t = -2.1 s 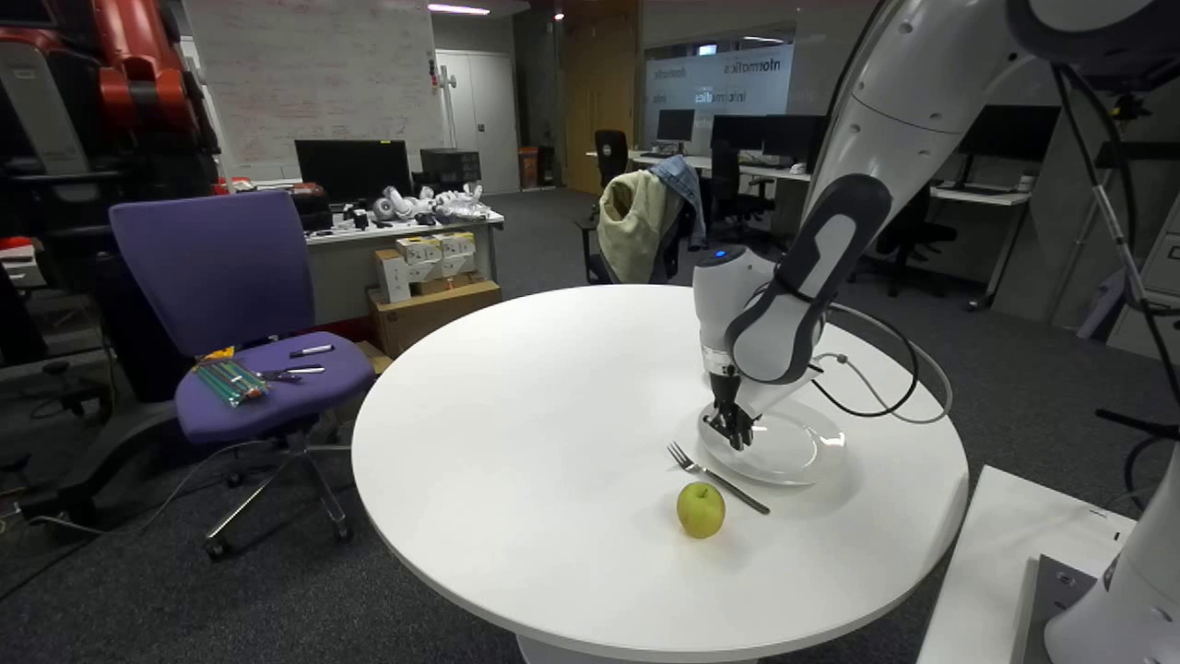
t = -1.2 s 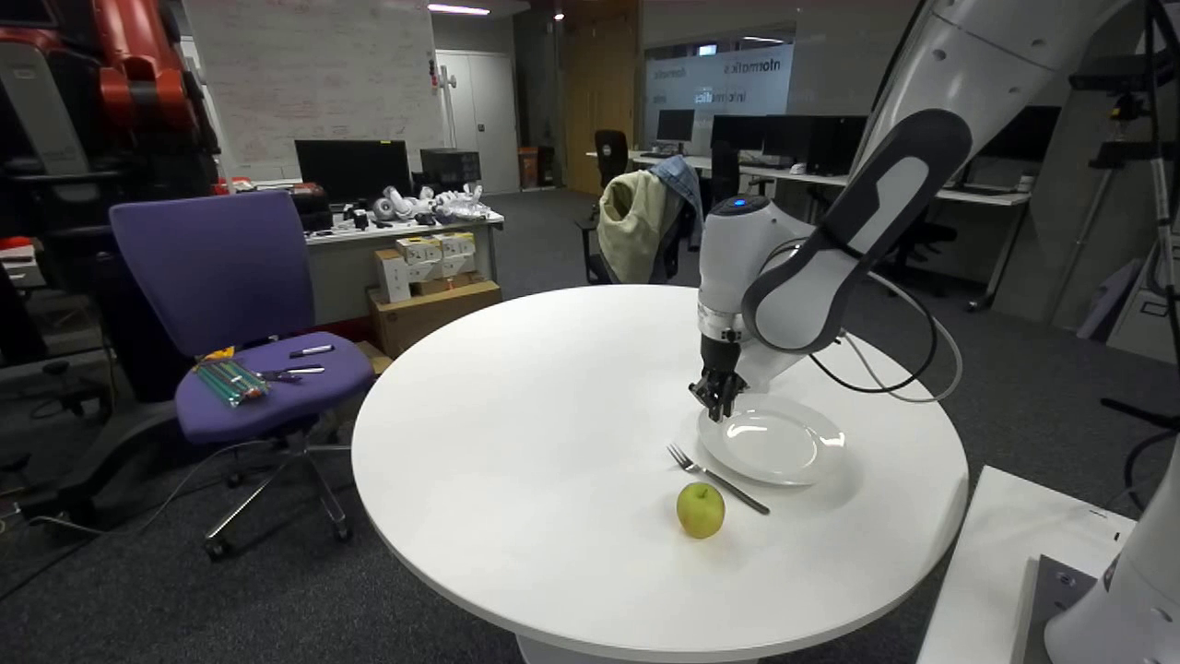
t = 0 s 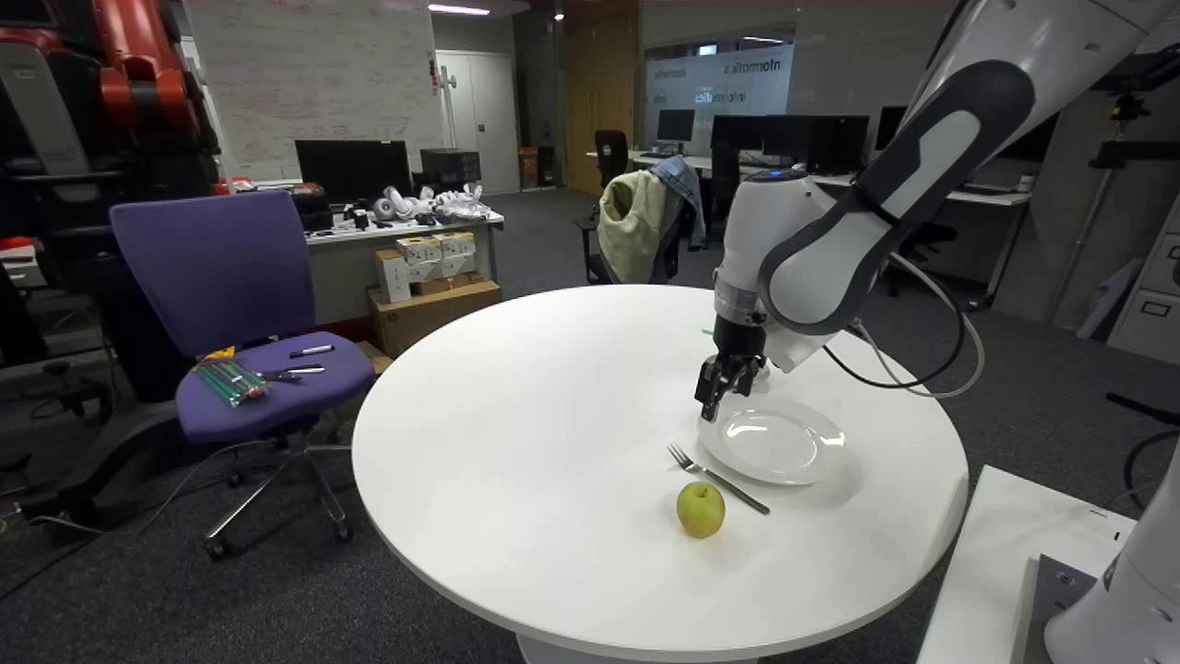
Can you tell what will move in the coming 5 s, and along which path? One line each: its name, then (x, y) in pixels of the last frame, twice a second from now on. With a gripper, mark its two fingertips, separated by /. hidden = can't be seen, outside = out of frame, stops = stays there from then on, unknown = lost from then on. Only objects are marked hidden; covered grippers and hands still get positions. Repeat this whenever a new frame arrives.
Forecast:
green apple: (701, 509) (701, 509) (701, 509) (701, 509) (701, 509) (701, 509) (700, 511) (698, 511) (697, 500) (706, 476) (737, 454)
gripper: (740, 393)/(708, 418) (739, 394)/(708, 420) (739, 432)/(710, 463) (723, 453)/(698, 488) (711, 467)/(687, 504) (705, 479)/(681, 517) (699, 494)/(680, 526) (696, 495)/(679, 525) (697, 481)/(679, 510) (705, 460)/(686, 486) (738, 440)/(718, 463)

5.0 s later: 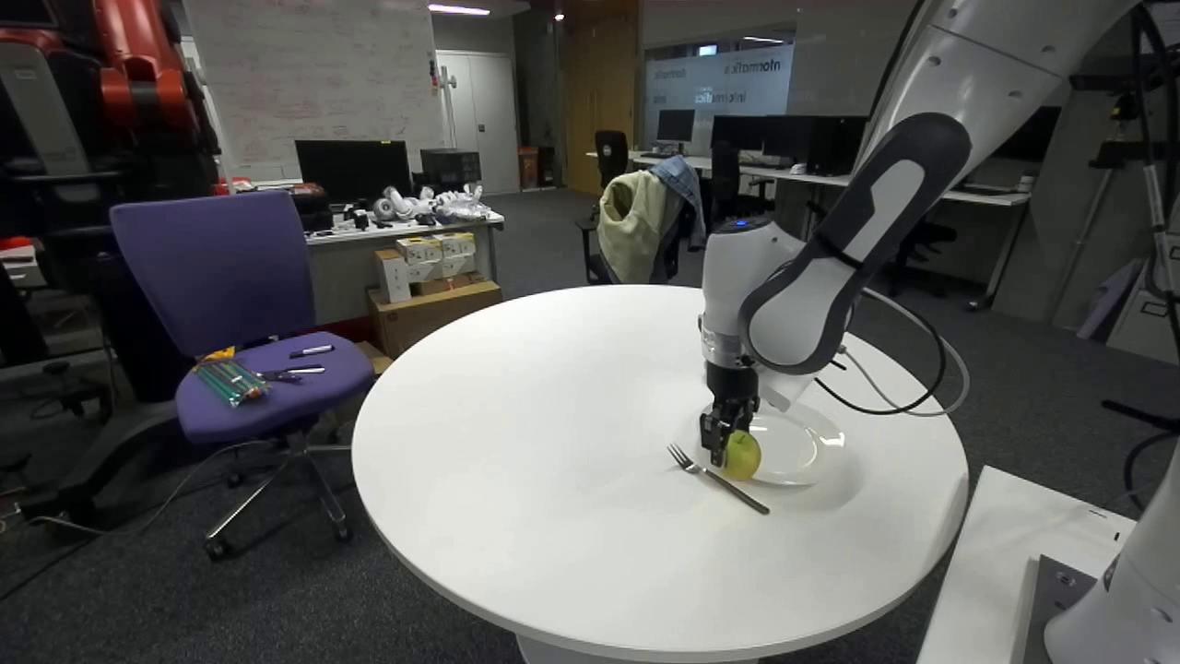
green apple: (737, 454) (769, 427) (778, 410) (771, 408) (766, 414) (761, 420) stops
gripper: (738, 440)/(718, 463) (774, 413)/(753, 432) (783, 396)/(760, 413) (774, 400)/(751, 417) (769, 411)/(747, 429) (765, 412)/(743, 430) (767, 409)/(740, 431) (767, 408)/(738, 431) (756, 390)/(728, 414) (754, 375)/(726, 400) (755, 379)/(727, 404)

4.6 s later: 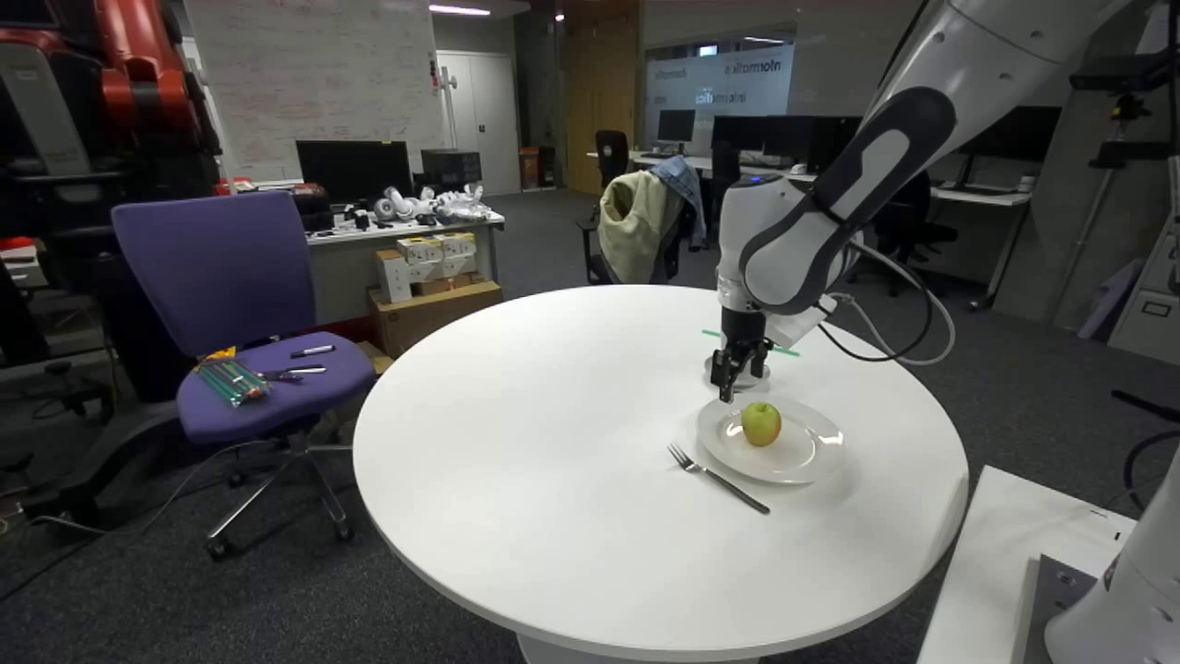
gripper: (754, 376)/(726, 400) (755, 379)/(727, 404) (745, 342)/(714, 361) (775, 281)/(737, 289) (791, 264)/(749, 259) (789, 270)/(749, 267) (804, 279)/(771, 285) (812, 286)/(783, 298) (812, 285)/(782, 297) (811, 271)/(785, 283) (819, 262)/(803, 273)

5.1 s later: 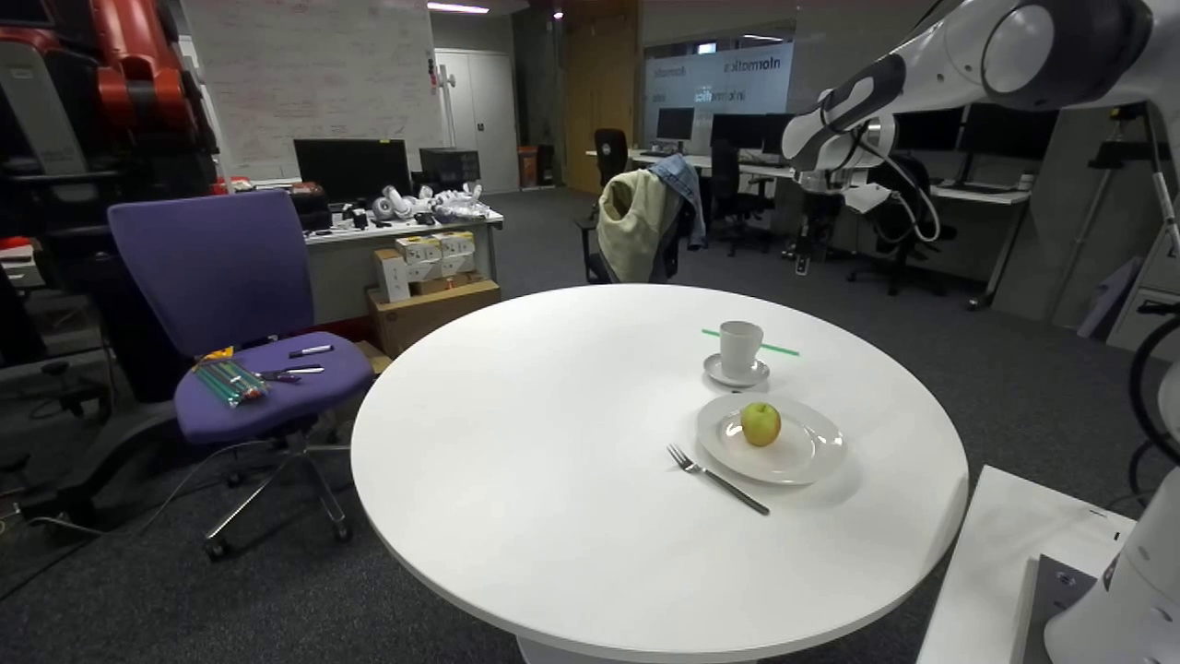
gripper: (818, 263)/(803, 274) (816, 265)/(801, 277) (808, 285)/(787, 297) (811, 291)/(795, 307) (802, 300)/(788, 317) (789, 307)/(778, 323) (786, 319)/(776, 334) (789, 325)/(779, 339) (788, 330)/(778, 344) (789, 342)/(779, 356) (787, 349)/(782, 357)

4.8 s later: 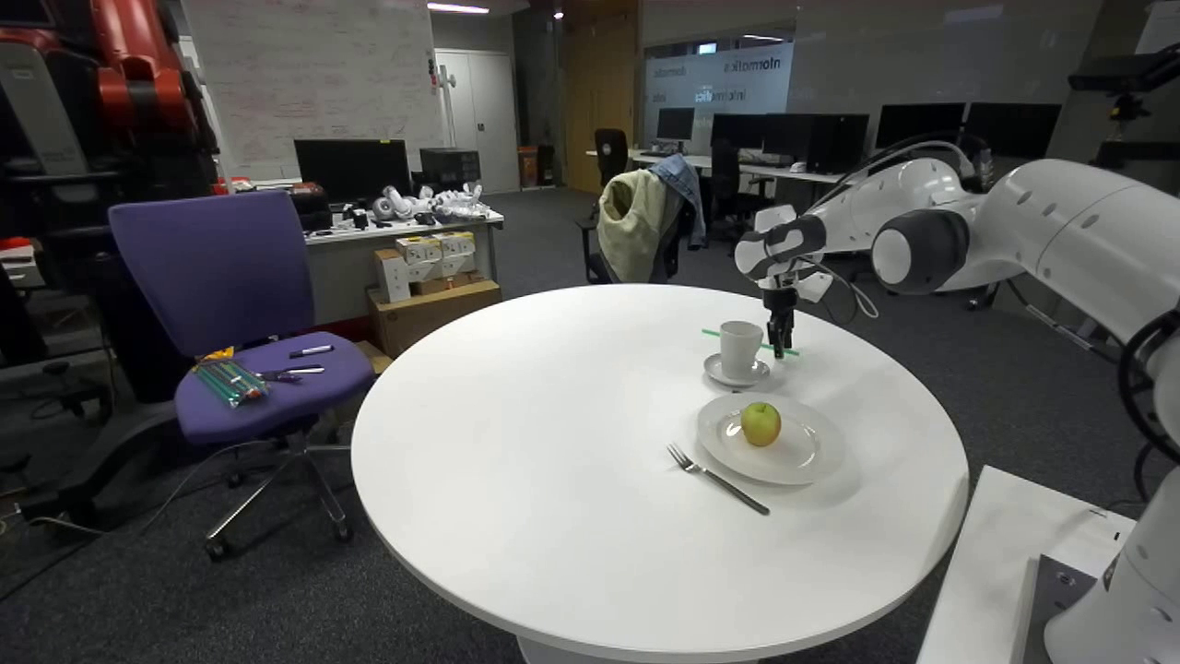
green straw: (750, 343) (750, 331) (750, 319) (751, 308) (761, 309) (770, 312) (786, 313) (792, 308) (798, 302) (804, 298) (811, 294)
gripper: (788, 347)/(781, 358) (786, 352)/(784, 354) (784, 345)/(784, 346) (785, 319)/(785, 319) (798, 318)/(798, 319) (809, 321)/(809, 322) (832, 322)/(832, 322) (837, 313)/(837, 313) (841, 311)/(841, 311) (854, 309)/(854, 309) (869, 307)/(869, 307)

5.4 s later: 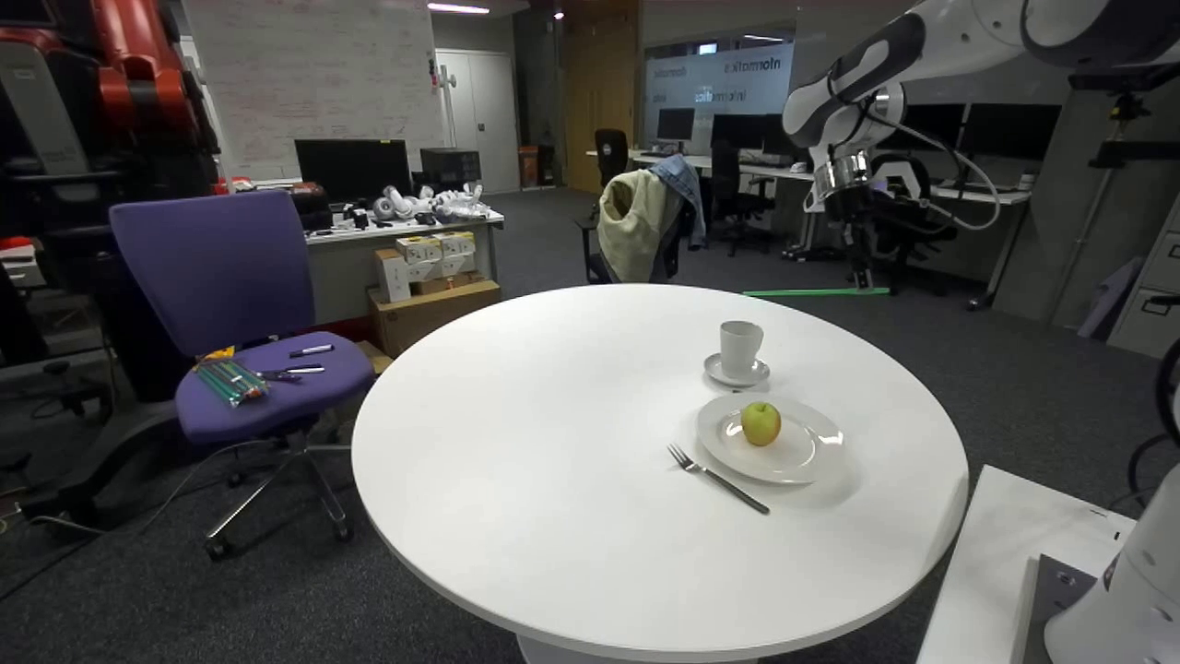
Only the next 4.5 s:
green straw: (817, 291) (797, 284) (774, 286) (754, 293) (752, 292) (763, 292) (773, 294) (773, 295) (770, 298) (778, 304)
gripper: (868, 293)/(868, 293) (839, 281)/(838, 281) (802, 281)/(802, 281) (772, 290)/(772, 289) (769, 286)/(768, 286) (784, 284)/(784, 284) (797, 287)/(797, 287) (802, 289)/(801, 288) (800, 291)/(799, 291) (812, 297)/(812, 296)

